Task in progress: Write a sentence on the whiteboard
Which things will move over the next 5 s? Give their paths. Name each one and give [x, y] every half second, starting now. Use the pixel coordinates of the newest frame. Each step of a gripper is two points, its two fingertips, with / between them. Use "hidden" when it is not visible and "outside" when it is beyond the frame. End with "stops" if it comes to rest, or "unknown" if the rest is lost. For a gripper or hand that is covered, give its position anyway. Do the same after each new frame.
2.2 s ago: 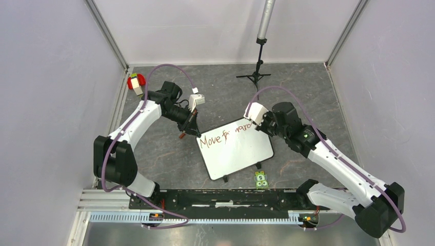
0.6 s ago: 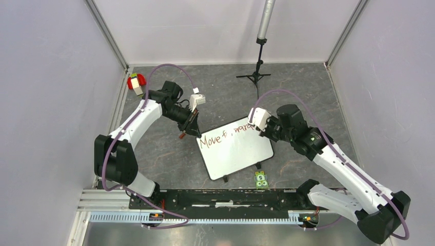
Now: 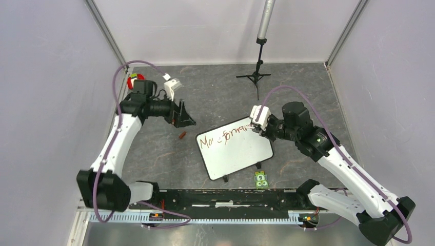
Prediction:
white marker pen: [252, 129] [235, 140] [228, 152] [222, 160] [221, 159] [222, 156] [222, 161] [225, 166] stops
robot's left gripper: [187, 116]/[196, 123] [188, 133]/[196, 138] [197, 140]/[201, 143] [201, 141]/[201, 142] stops
robot's right gripper: [253, 128]/[253, 127] [238, 138]/[238, 136] [228, 155]/[228, 154] [225, 159]/[225, 157] [224, 157]/[224, 155] [223, 152]/[224, 151] [225, 157]/[225, 155] [228, 164]/[228, 162] [227, 160]/[227, 159] [230, 157]/[230, 156] [230, 162]/[230, 161]

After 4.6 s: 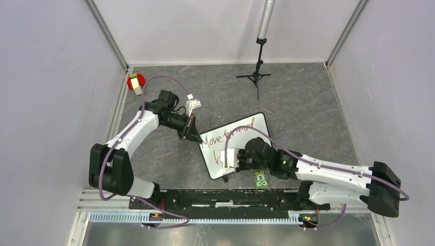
white marker pen: [228, 164] [225, 166] [230, 163] [230, 163] [228, 164] [230, 165] [231, 163] [230, 161] [234, 161] stops
robot's right gripper: [231, 158]/[231, 157] [229, 163]/[229, 161] [230, 158]/[230, 157] [234, 158]/[234, 156] [231, 159]/[231, 158] [235, 161]/[235, 159] [236, 158]/[236, 157] [234, 157]/[234, 155] [235, 156]/[235, 155] [238, 152]/[238, 150] [238, 153]/[238, 151]

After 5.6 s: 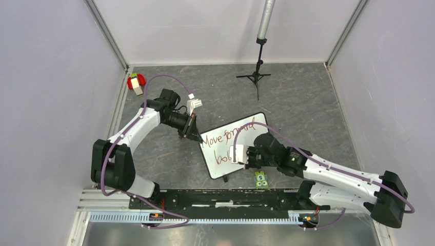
white marker pen: [237, 161] [239, 158] [236, 158] [236, 160] [238, 158] [240, 153] [240, 158] [243, 156] [244, 151] [243, 151] [244, 156]
robot's right gripper: [241, 158]/[242, 157] [242, 153]/[243, 152] [242, 152]/[242, 150] [241, 155]/[242, 154] [243, 150]/[244, 149] [243, 146]/[244, 145] [245, 155]/[245, 154] [248, 152]/[248, 150] [249, 146]/[249, 144] [248, 146]/[248, 144] [248, 151]/[248, 149]

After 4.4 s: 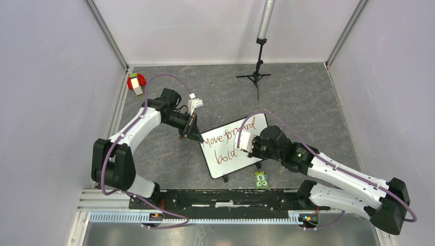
white marker pen: [243, 150] [244, 155] [245, 157] [246, 155] [245, 154] [245, 154] [246, 156] [247, 152] [246, 156] stops
robot's right gripper: [248, 146]/[248, 144] [248, 150]/[248, 148] [250, 156]/[250, 155] [251, 150]/[251, 148] [251, 150]/[251, 148] [252, 149]/[252, 147] [253, 152]/[253, 151] [254, 146]/[255, 144] [254, 149]/[255, 148] [253, 159]/[253, 158] [252, 155]/[252, 153]

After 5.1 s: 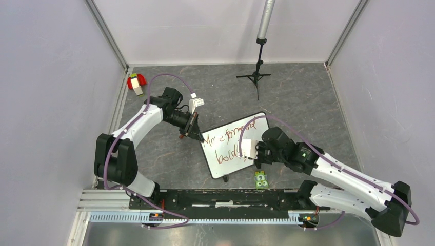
white marker pen: [247, 158] [246, 160] [249, 151] [258, 135] [255, 123] [251, 120] [247, 119] [242, 118] [239, 131] [234, 134] [232, 137]
red marker cap: [182, 135] [182, 135] [182, 135] [182, 135] [182, 135] hidden [183, 113] [199, 120] [205, 134] [212, 138] [213, 137]
robot's left gripper: [204, 140]/[204, 140] [204, 140]/[204, 140] [201, 136]/[204, 139] [177, 121]/[185, 127] [177, 135]/[183, 139] [179, 134]/[184, 138] [180, 131]/[180, 131] [198, 122]/[198, 122] [204, 135]/[204, 135] [209, 138]/[209, 138] [210, 138]/[210, 138]
robot's right gripper: [254, 154]/[254, 152] [258, 154]/[259, 152] [252, 146]/[252, 144] [255, 131]/[256, 130] [254, 121]/[254, 120] [252, 120]/[253, 119] [247, 121]/[248, 119] [243, 116]/[243, 115] [240, 131]/[240, 129] [237, 134]/[237, 133] [235, 136]/[235, 135]

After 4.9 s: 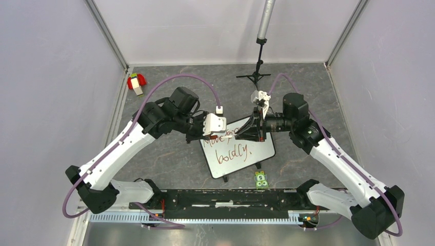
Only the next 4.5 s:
white marker pen: [232, 137] [233, 136] [234, 136] [235, 136] [233, 138] [229, 126] [205, 117] [179, 127] [178, 134] [177, 135]
red marker cap: [213, 137] [216, 138] [219, 138] [221, 138] [220, 141] [215, 133] [194, 126] [171, 136] [170, 144] [169, 145]
robot's left gripper: [210, 138]/[210, 138] [212, 140]/[212, 140] [214, 140]/[214, 140] [219, 139]/[219, 139] [218, 143]/[218, 143] [214, 134]/[214, 134] [190, 119]/[190, 119] [169, 140]/[169, 140] [168, 147]/[168, 147] [160, 137]/[172, 144]
robot's right gripper: [235, 136]/[235, 134] [234, 136]/[234, 135] [232, 137]/[232, 136] [231, 137]/[231, 135] [229, 140]/[229, 138] [231, 132]/[235, 115] [246, 108]/[257, 88] [258, 123]/[269, 107] [265, 125]/[277, 110] [273, 126]/[285, 112]

